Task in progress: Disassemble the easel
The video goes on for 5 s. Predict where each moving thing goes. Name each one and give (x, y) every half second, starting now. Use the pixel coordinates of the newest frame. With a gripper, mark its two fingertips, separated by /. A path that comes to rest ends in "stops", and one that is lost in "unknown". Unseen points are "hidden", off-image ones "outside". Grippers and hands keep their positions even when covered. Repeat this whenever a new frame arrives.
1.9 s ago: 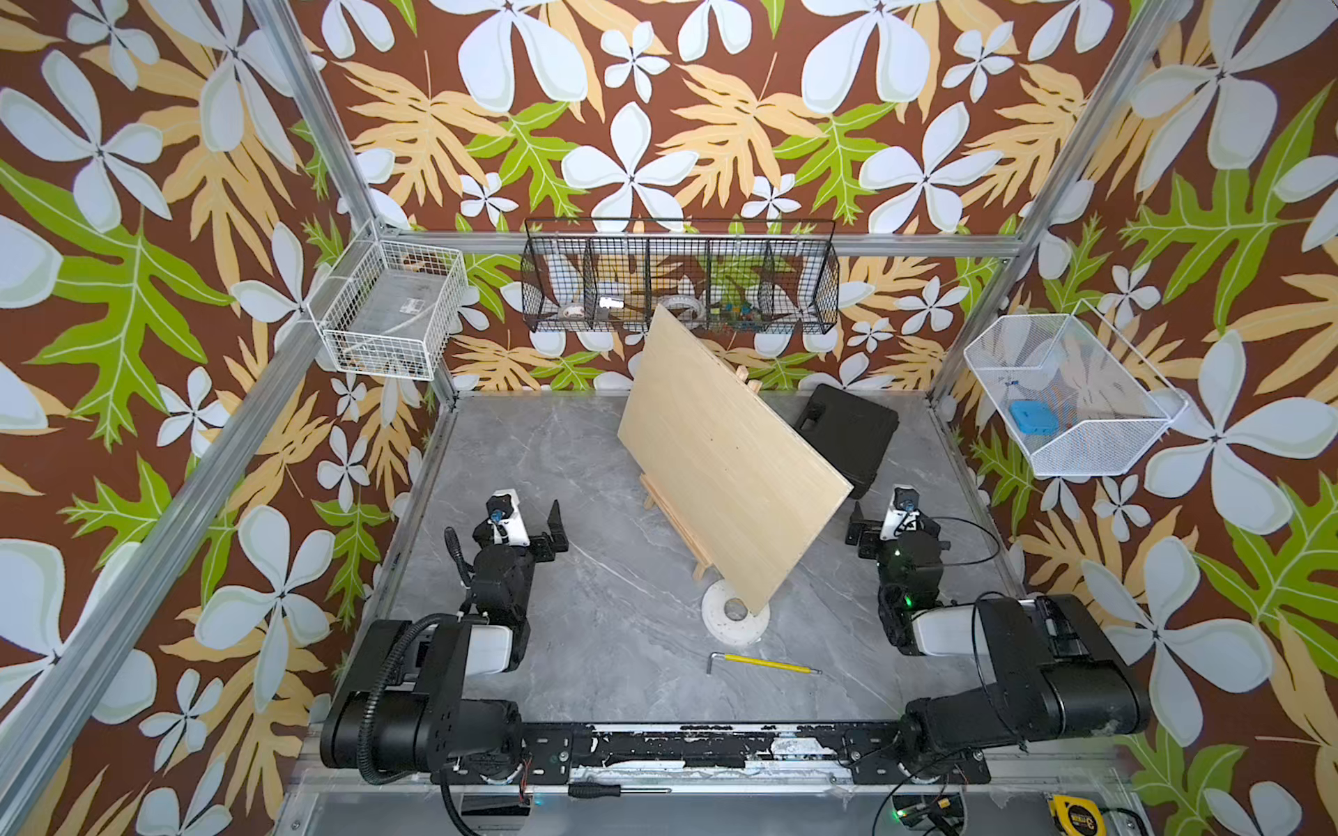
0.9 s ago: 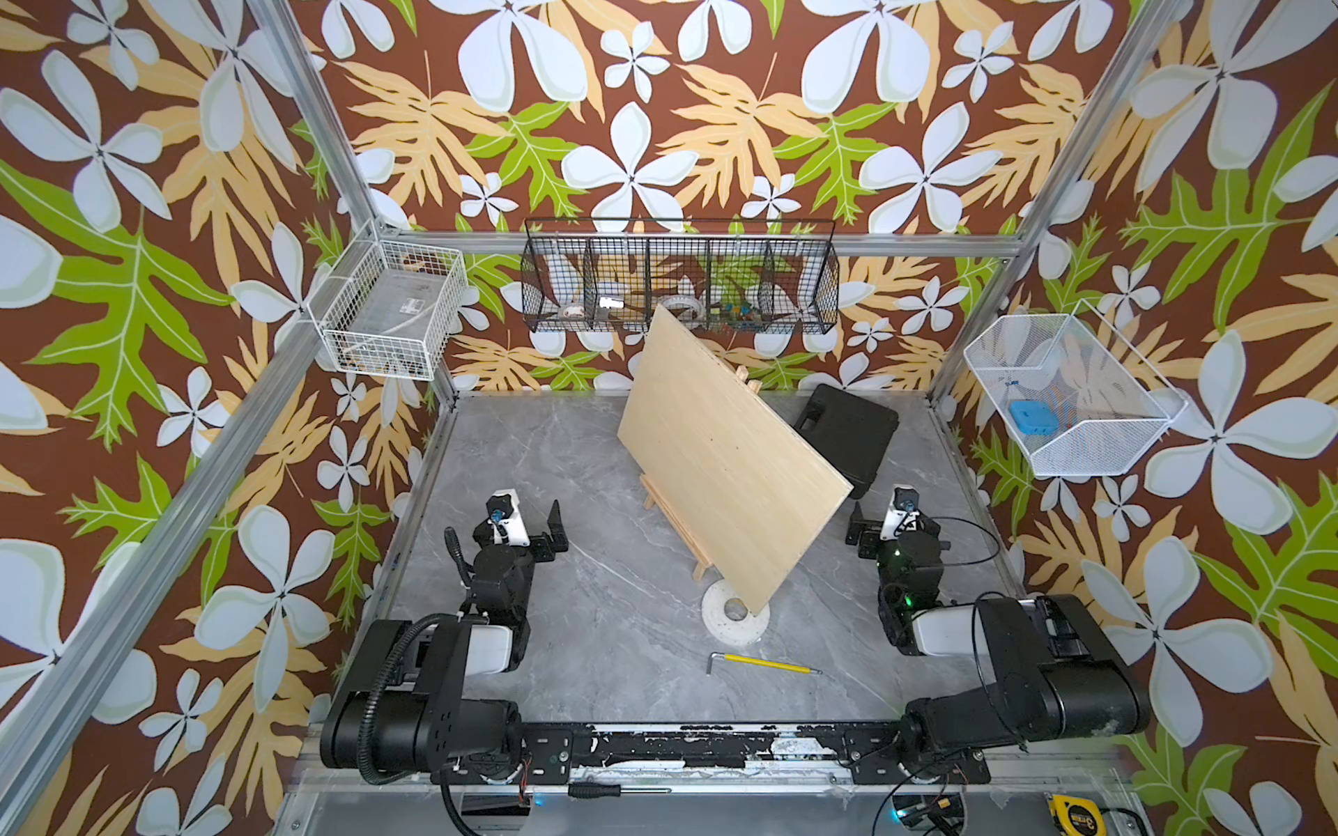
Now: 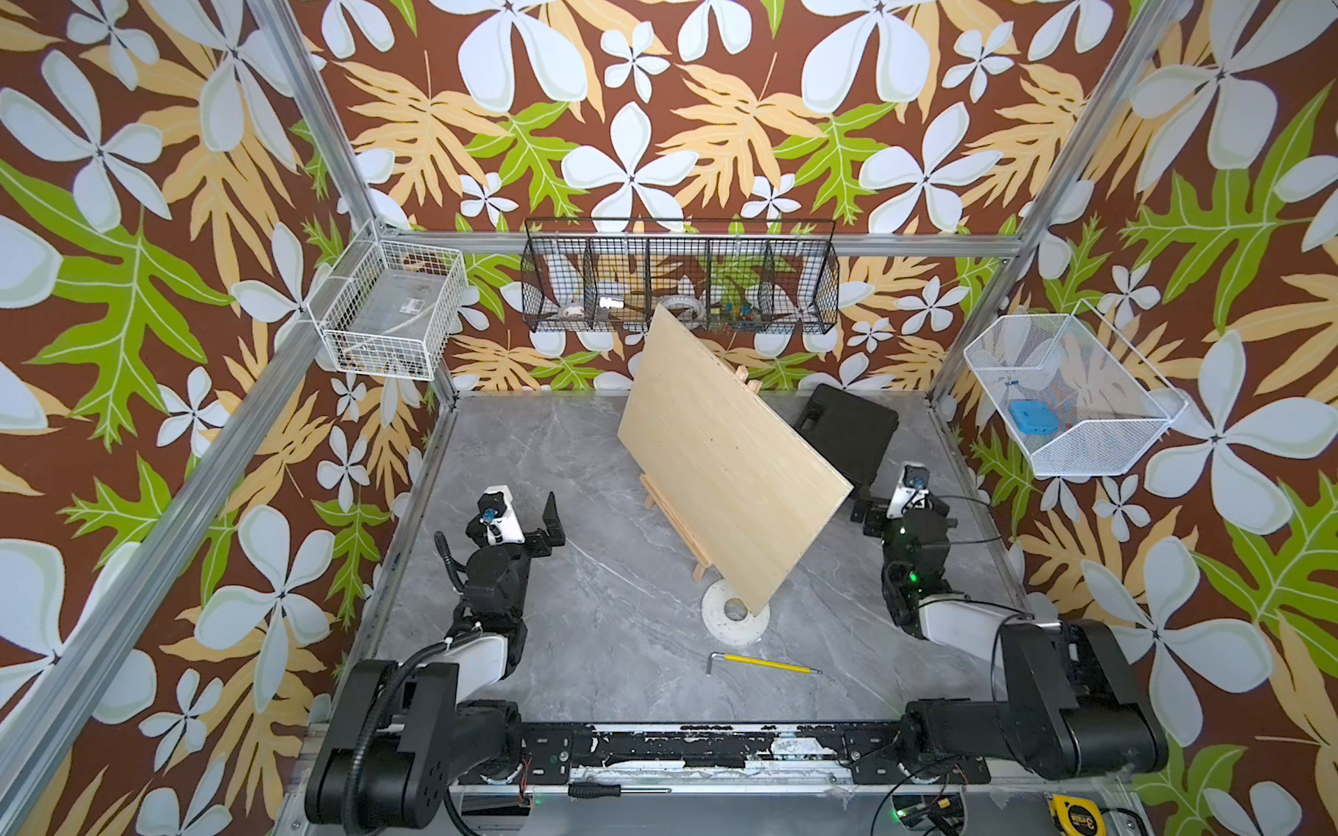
white tape roll: (734, 610) (734, 610) (734, 610) (734, 610) (734, 610) (734, 610) (735, 611) (742, 617) (752, 625) stops
robot's left gripper: (496, 501)/(551, 496) (506, 475)/(558, 472) (592, 459)/(636, 463) (629, 452)/(671, 458) (652, 455)/(692, 463) (659, 465)/(691, 472) (655, 476)/(686, 481) (638, 488)/(668, 484) (633, 519)/(655, 505) (630, 523)/(646, 503) (636, 496)/(650, 477)
robot's right gripper: (866, 483)/(923, 491) (900, 455)/(958, 471) (902, 481)/(948, 480) (857, 509)/(887, 497) (793, 510)/(817, 497) (805, 492)/(812, 489) (808, 493)/(811, 491) (821, 474)/(824, 472) (828, 459)/(831, 457) (830, 454)/(833, 453) (828, 445)/(830, 443)

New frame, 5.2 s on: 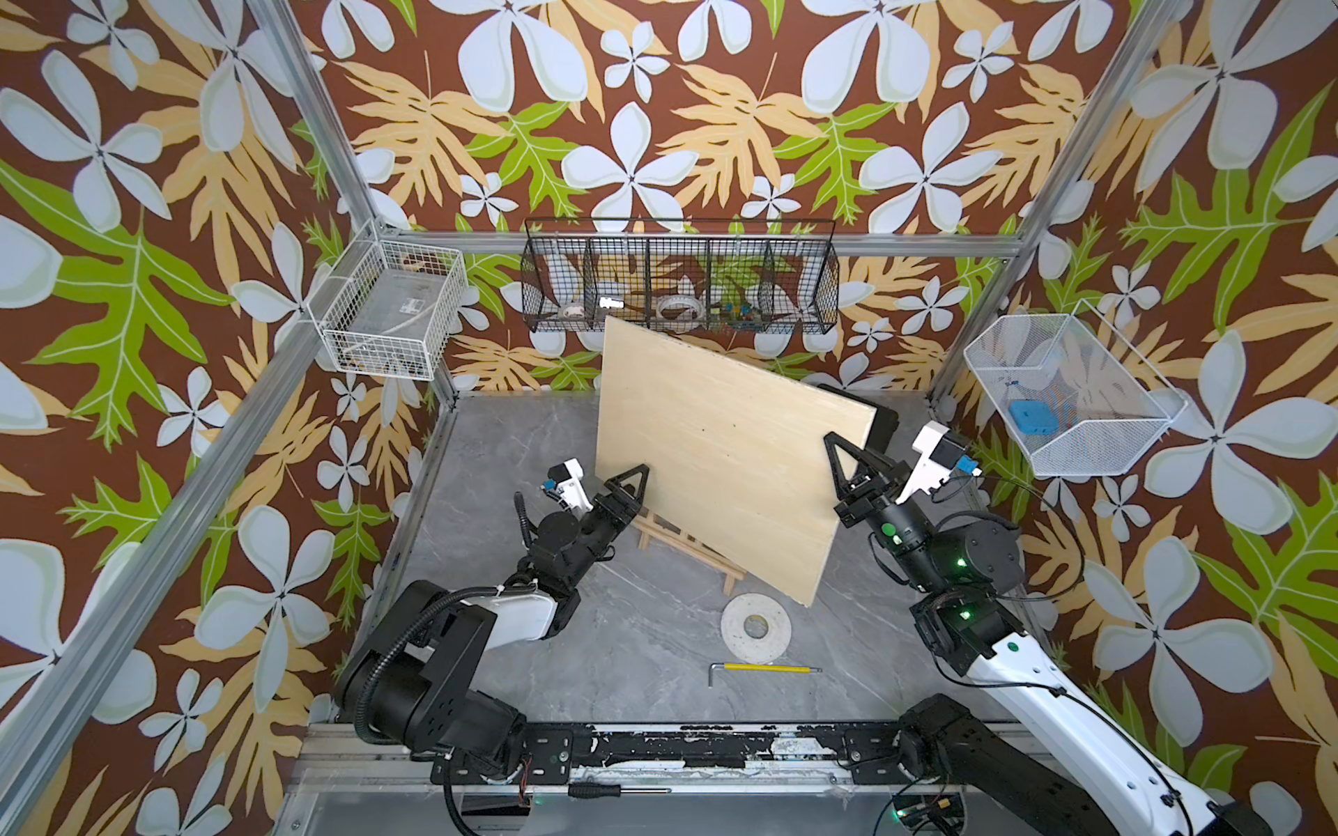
plywood board: (725, 456) (718, 420) (675, 416) (649, 425) (626, 443) (594, 443) (577, 440) (596, 452) (615, 446) (613, 460) (575, 510)
robot's left gripper: (633, 487)/(647, 469) (622, 492)/(634, 476) (631, 483)/(630, 475) (607, 493)/(603, 492) (583, 500)/(580, 498) (548, 505)/(545, 503) (550, 516)/(551, 510) (553, 529)/(565, 516) (544, 537)/(569, 525) (530, 538)/(557, 528) (520, 527)/(555, 519)
robot's right gripper: (830, 434)/(833, 433) (839, 410)/(840, 409) (807, 400)/(808, 399) (805, 390)/(805, 391) (766, 404)/(769, 411) (702, 442)/(705, 444) (706, 443)/(707, 444) (714, 449)/(715, 450) (730, 440)/(732, 441) (708, 441)/(710, 442) (659, 481)/(662, 482)

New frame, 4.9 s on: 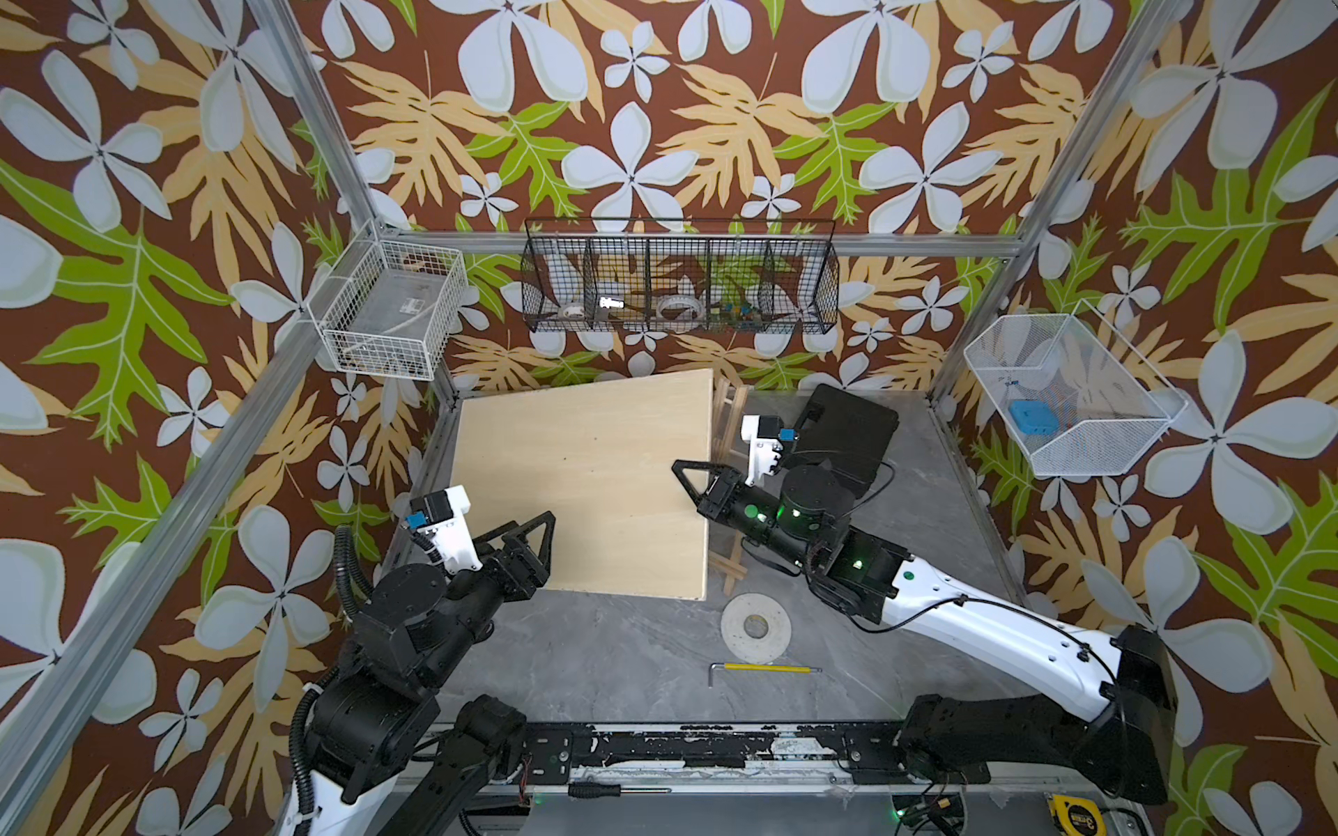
plywood board: (585, 489) (548, 568) (525, 588) (512, 598) (510, 606) stops
robot's left gripper: (521, 524)/(555, 516) (526, 536)/(561, 526) (555, 544)/(583, 531) (559, 551)/(586, 538) (556, 557)/(585, 543) (564, 548)/(594, 535) (565, 542)/(595, 530) (568, 534)/(600, 522) (573, 530)/(605, 518) (598, 523)/(629, 513) (604, 521)/(634, 511)
robot's right gripper: (675, 465)/(677, 466) (623, 526)/(625, 527) (605, 551)/(608, 553) (597, 563)/(599, 565) (608, 573)/(611, 575) (620, 575)/(631, 582) (623, 568)/(639, 576) (621, 550)/(641, 554) (659, 511)/(682, 513) (762, 483)/(789, 489) (744, 466)/(764, 465)

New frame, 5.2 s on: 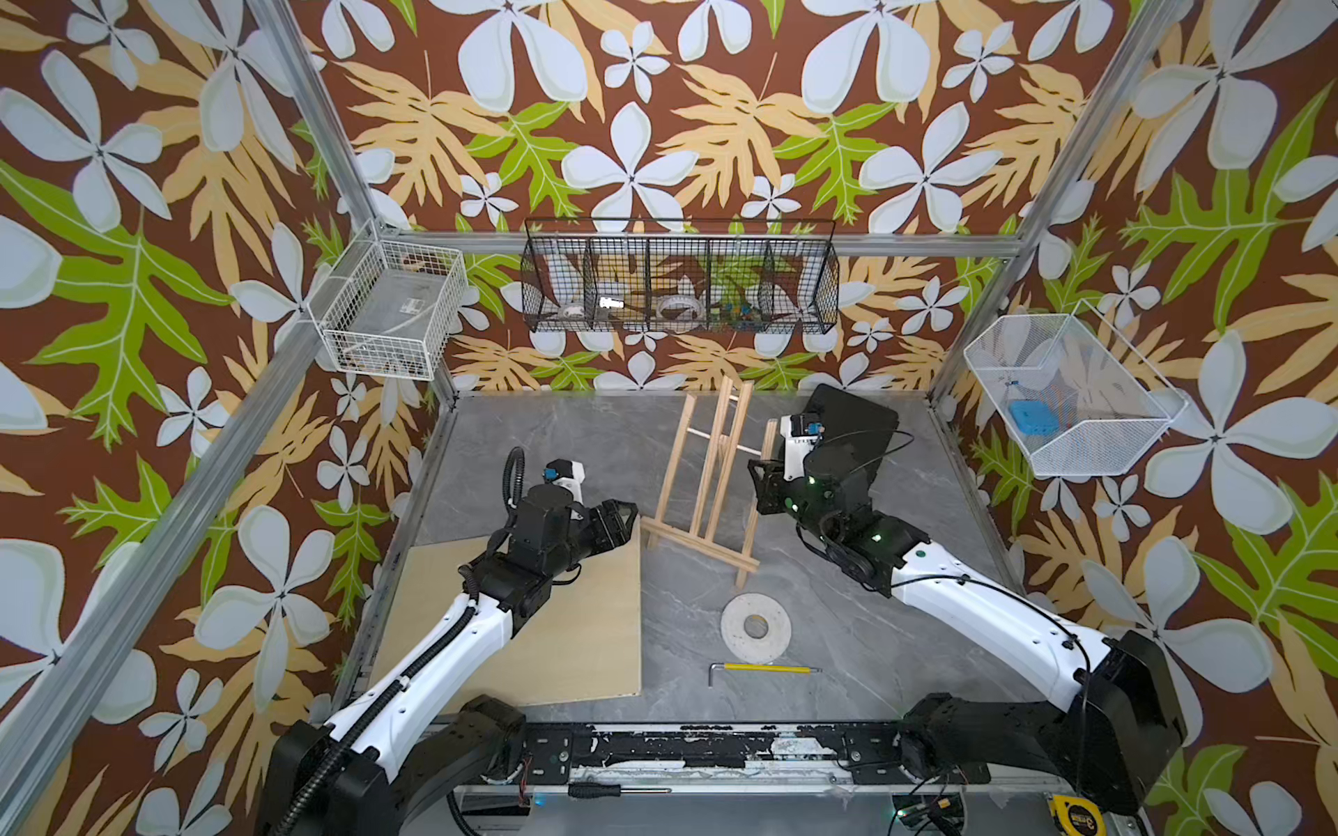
wooden easel frame: (713, 481) (730, 465) (735, 451) (728, 449) (718, 465) (707, 475) (701, 482) (695, 490) (695, 486) (687, 477) (656, 463)
robot's left gripper: (606, 519)/(637, 509) (612, 514)/(642, 504) (621, 474)/(651, 473) (640, 446)/(676, 460) (651, 437)/(682, 448) (668, 437)/(674, 439) (632, 443)/(641, 447) (657, 441)/(665, 447) (663, 433)/(671, 439) (651, 428)/(659, 431) (603, 440)/(611, 439)
robot's right gripper: (751, 464)/(763, 463) (770, 456)/(779, 456) (776, 437)/(785, 436) (764, 442)/(773, 440) (762, 454)/(771, 452) (753, 457)/(762, 455) (811, 419)/(839, 419) (727, 463)/(746, 462) (691, 493)/(706, 490) (702, 484)/(722, 482) (776, 474)/(801, 479)

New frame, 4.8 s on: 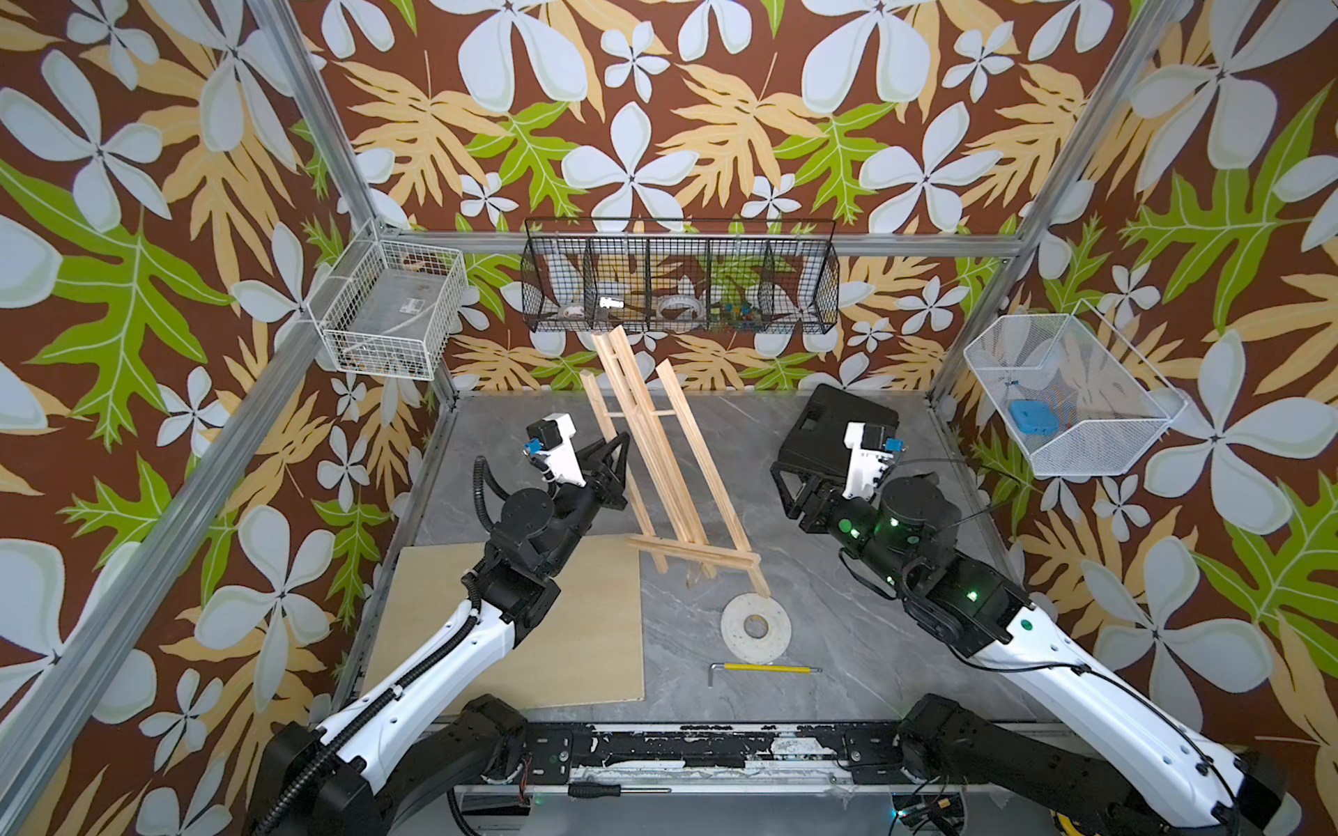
wooden easel frame: (663, 466) (642, 457) (635, 461) (630, 466) (627, 470) (617, 486) (591, 492) (567, 479) (556, 472) stops
robot's left gripper: (618, 434)/(626, 435) (586, 449)/(594, 446) (578, 458)/(585, 454) (574, 464)/(581, 459) (576, 468)/(582, 462) (572, 479)/(579, 474) (550, 507)/(554, 501) (531, 509)/(534, 501) (525, 508)/(526, 501) stops
robot's right gripper: (773, 466)/(798, 470) (747, 512)/(773, 517) (728, 547)/(752, 553) (680, 543)/(705, 546) (695, 541)/(697, 542) (679, 539)/(685, 539) (662, 518)/(680, 516) (671, 482)/(690, 481) (685, 474)/(703, 474) (689, 470)/(707, 471) (698, 465)/(718, 465)

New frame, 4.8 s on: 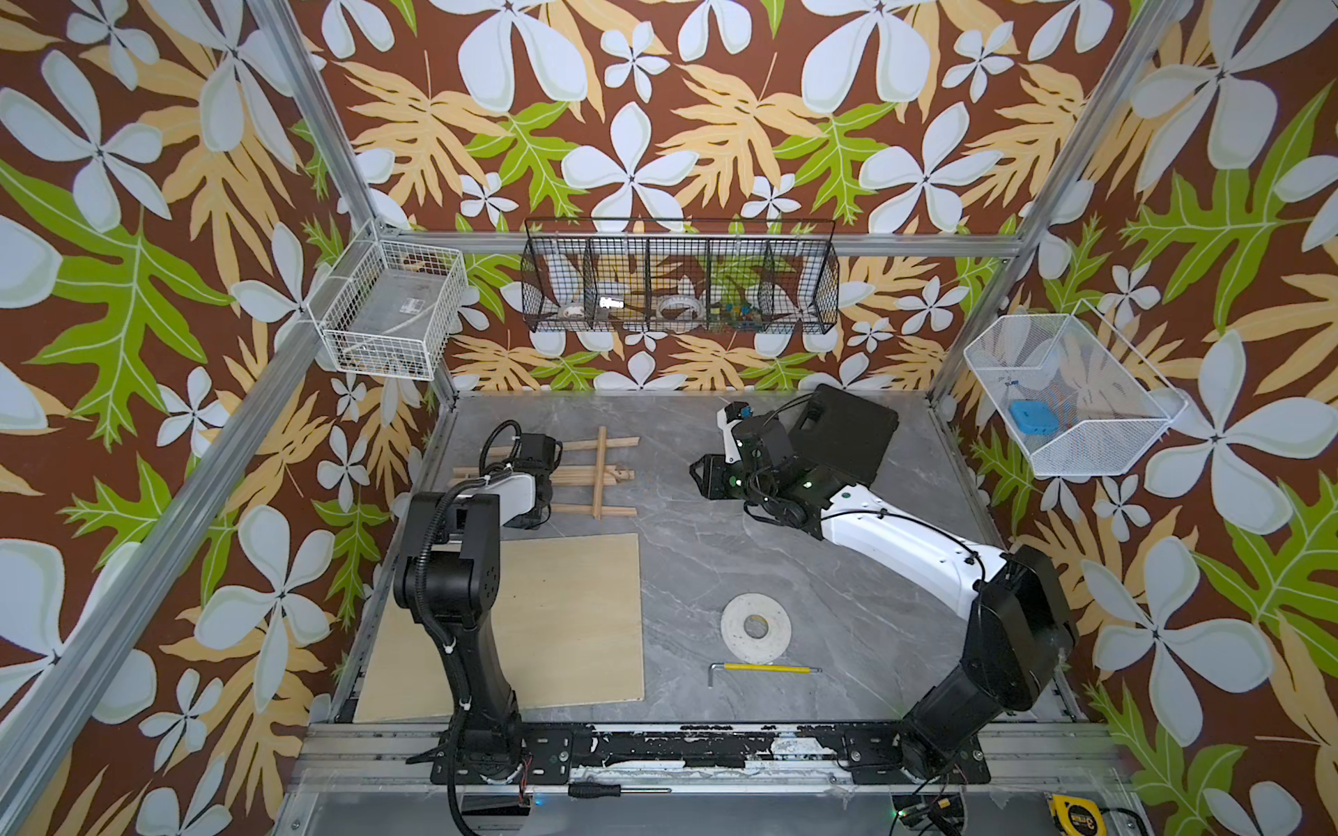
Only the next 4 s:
robot's left gripper: (518, 514)/(520, 501) (507, 499)/(512, 477) (476, 484)/(495, 460) (471, 497)/(510, 482) (478, 522)/(534, 510) (485, 525)/(539, 514) (492, 513)/(545, 503) stops
robot's right gripper: (691, 469)/(710, 470) (721, 454)/(742, 453) (810, 452)/(847, 454) (843, 479)/(904, 482) (876, 513)/(934, 524) (864, 512)/(920, 519) (854, 511)/(909, 515) stops

